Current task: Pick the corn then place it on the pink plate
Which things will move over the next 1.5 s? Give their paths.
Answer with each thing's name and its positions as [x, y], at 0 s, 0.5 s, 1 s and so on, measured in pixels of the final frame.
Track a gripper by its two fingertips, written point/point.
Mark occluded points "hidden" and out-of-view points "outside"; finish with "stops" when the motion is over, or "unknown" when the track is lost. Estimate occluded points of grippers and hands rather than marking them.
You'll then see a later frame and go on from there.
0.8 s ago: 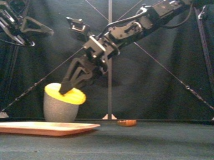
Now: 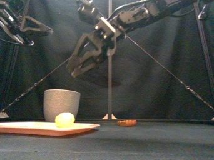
yellow corn cob: [65, 120] [72, 120] stops
right gripper: [69, 69]/[74, 76] [120, 18]/[116, 30] [167, 1]/[154, 16] [182, 3]/[167, 21]

